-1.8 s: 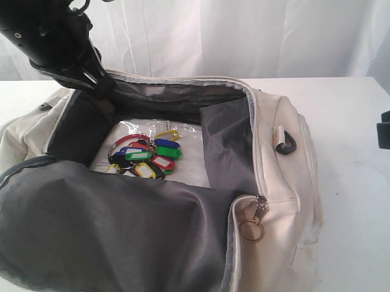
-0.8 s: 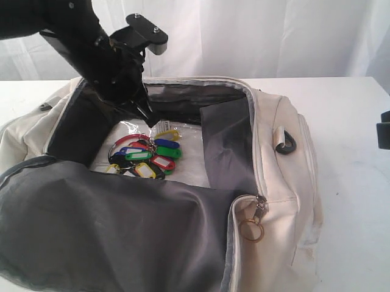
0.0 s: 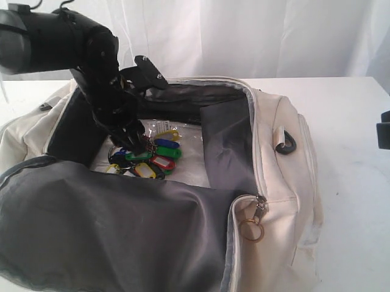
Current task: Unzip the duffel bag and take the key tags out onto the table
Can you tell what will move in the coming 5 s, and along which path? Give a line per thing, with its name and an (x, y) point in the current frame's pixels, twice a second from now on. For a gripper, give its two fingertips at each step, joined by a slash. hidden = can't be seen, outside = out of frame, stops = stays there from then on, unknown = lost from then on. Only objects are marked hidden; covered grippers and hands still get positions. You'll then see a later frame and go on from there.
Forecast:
ring of colorful key tags: (144, 155) (145, 156) (142, 144) (136, 123) (119, 103) (79, 68) (49, 70) (73, 89) (176, 133) (264, 162) (326, 181)
robot's left gripper: (120, 125)/(138, 146) (127, 139)/(136, 149) (137, 100)/(142, 103) (125, 98)/(130, 102) (110, 80)/(116, 84) (67, 41)/(73, 46) outside (59, 57)/(66, 61) (168, 100)/(173, 103) (250, 128)/(256, 133) (348, 147)/(356, 153)
robot's right gripper: (384, 124)/(384, 124) (384, 124)/(384, 124) (384, 124)/(384, 124) (384, 124)/(384, 124) (384, 124)/(384, 124) (384, 124)/(384, 124) (384, 124)/(384, 124) (384, 124)/(384, 124) (384, 124)/(384, 124) outside outside

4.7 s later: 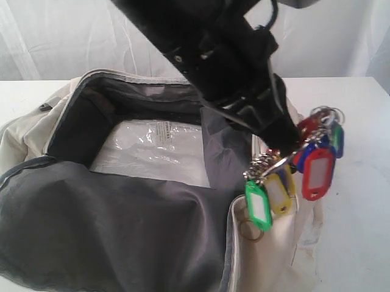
ring of colorful key tags: (294, 169) (347, 190) (338, 209) (328, 203) (310, 210) (308, 207) (306, 204) (311, 203) stops
beige duffel bag: (158, 189) (158, 189) (158, 189) (158, 189) (157, 189) (154, 188) stops
robot's left gripper: (283, 133)/(290, 138) (365, 148)/(373, 155) (336, 183)/(342, 188) (322, 180)/(328, 184) (290, 187)/(295, 191) (269, 184)/(296, 206) (266, 170)/(295, 192) (277, 139)/(310, 159) (305, 59)/(342, 71) outside outside

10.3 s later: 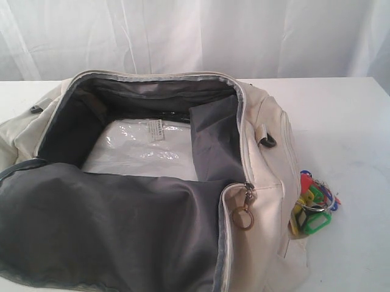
robot's right gripper: outside outside outside outside outside outside outside (387, 255)/(387, 255) outside outside outside

